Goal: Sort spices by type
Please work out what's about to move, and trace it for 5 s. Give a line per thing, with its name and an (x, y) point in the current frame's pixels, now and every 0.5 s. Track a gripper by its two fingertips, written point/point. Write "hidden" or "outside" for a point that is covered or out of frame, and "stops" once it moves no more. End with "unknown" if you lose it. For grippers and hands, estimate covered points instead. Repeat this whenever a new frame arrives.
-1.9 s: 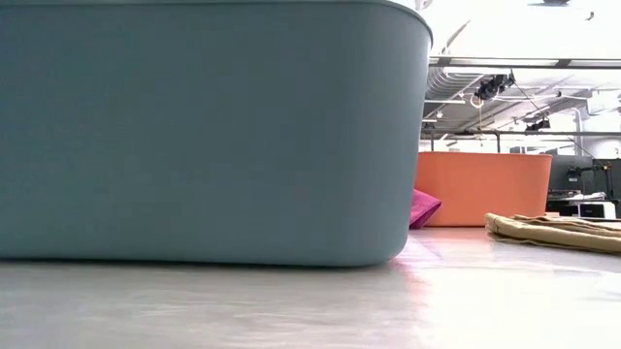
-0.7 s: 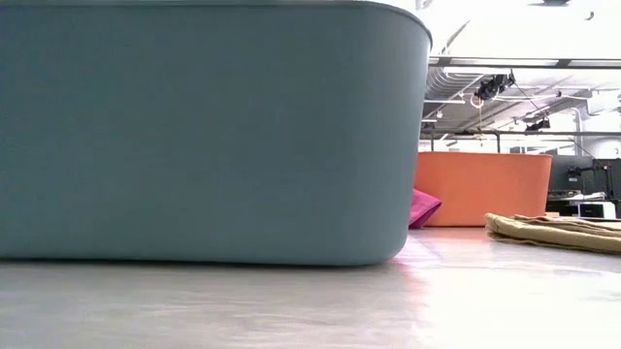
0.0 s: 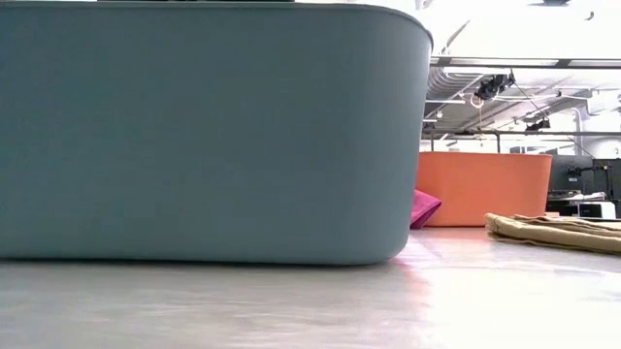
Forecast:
blue-gray plastic bin: (203, 132) (203, 132) (203, 132) (205, 133) (207, 136) (208, 137) (208, 137) (210, 139) (215, 144) stops
right gripper: (175, 136)/(223, 136) (194, 141)/(243, 141) (194, 145)/(243, 145) (182, 153)/(230, 153) (183, 159)/(232, 159) (187, 149)/(236, 149) (189, 146)/(238, 146) (191, 163)/(238, 163) (193, 176)/(235, 176) (190, 176)/(229, 176) (206, 130)/(240, 130)

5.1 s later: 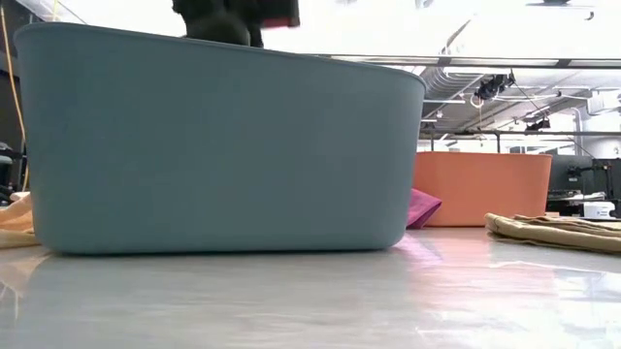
blue-gray plastic bin: (214, 145) (214, 145) (214, 145) (214, 145) (214, 145) (214, 145) (214, 145) (214, 145) (214, 145) (234, 147) (274, 149)
brown spice jar: hidden (219, 5) (223, 9) (240, 6) (250, 9) (250, 21) (250, 32) hidden hidden hidden hidden
left gripper: outside outside outside outside outside outside outside outside (41, 173)/(45, 169) (72, 168)/(76, 164) (125, 159)/(129, 155)
right gripper: (209, 121)/(243, 121) (228, 36)/(295, 36) (239, 11)/(301, 16) (246, 7)/(279, 18) (245, 6)/(270, 19) (236, 17)/(271, 29) (227, 28)/(271, 39) (229, 56)/(272, 63) (239, 96)/(272, 98) (263, 120)/(286, 120) (295, 137)/(311, 137)

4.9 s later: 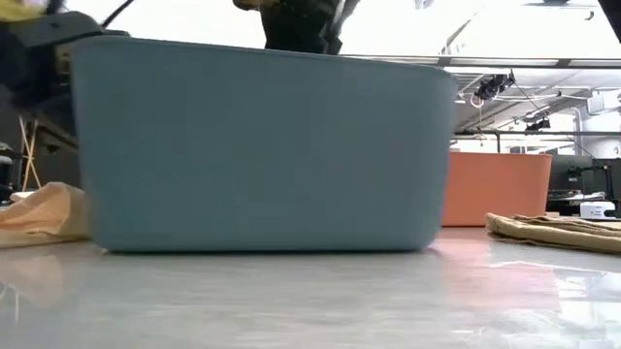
blue-gray plastic bin: (261, 148) (324, 150) (328, 150) (332, 150) stops
left gripper: (115, 161)/(118, 157) (167, 151)/(171, 147) (162, 157)/(166, 154) (157, 164)/(162, 160) (152, 149)/(157, 145) (171, 60)/(174, 55) (193, 28)/(191, 24) (169, 51)/(168, 49) (163, 66)/(162, 62) stops
right gripper: (289, 131)/(306, 131) (320, 160)/(332, 160) (322, 160)/(333, 160) (324, 160)/(334, 160) (329, 138)/(338, 138) (400, 69)/(406, 69) (495, 54)/(501, 56) (496, 46)/(502, 49) (480, 55)/(486, 59) (458, 82)/(464, 86) (477, 121)/(482, 125)

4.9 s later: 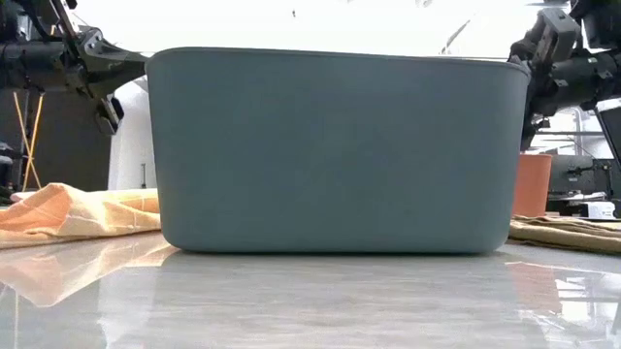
left gripper: (162, 64)/(161, 61) (162, 64)/(161, 61) (162, 64)/(161, 61) (163, 72)/(162, 68) (163, 80)/(162, 76) stops
right gripper: (475, 111)/(480, 115) (485, 160)/(490, 164) (497, 126)/(502, 130) (495, 77)/(499, 80) stops

